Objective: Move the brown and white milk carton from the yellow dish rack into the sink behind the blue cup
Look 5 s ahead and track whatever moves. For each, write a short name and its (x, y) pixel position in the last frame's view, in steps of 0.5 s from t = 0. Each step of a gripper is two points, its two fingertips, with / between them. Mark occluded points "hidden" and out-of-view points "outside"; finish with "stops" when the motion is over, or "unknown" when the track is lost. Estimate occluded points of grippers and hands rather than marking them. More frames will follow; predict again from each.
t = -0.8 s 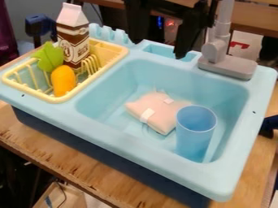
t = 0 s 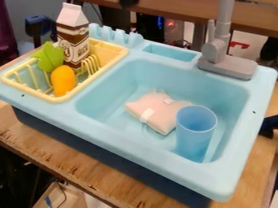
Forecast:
brown and white milk carton: (73, 39) (73, 39) (73, 39) (73, 39) (73, 39) (73, 39) (74, 38) (82, 9) (127, 5) (180, 17) (214, 46)
black robot gripper: (93, 0)/(127, 7) outside outside outside (53, 1)/(79, 7) (55, 15)/(81, 22) (58, 21)/(84, 28) outside outside outside (195, 28)/(234, 37)

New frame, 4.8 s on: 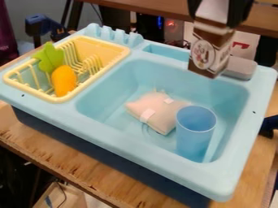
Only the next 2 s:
brown and white milk carton: (212, 38) (218, 59) (223, 79) (224, 91) (221, 97)
black robot gripper: (193, 19)/(232, 28) (199, 41)/(238, 51) (206, 64)/(243, 75) (206, 76)/(244, 87) (204, 81)/(242, 93)

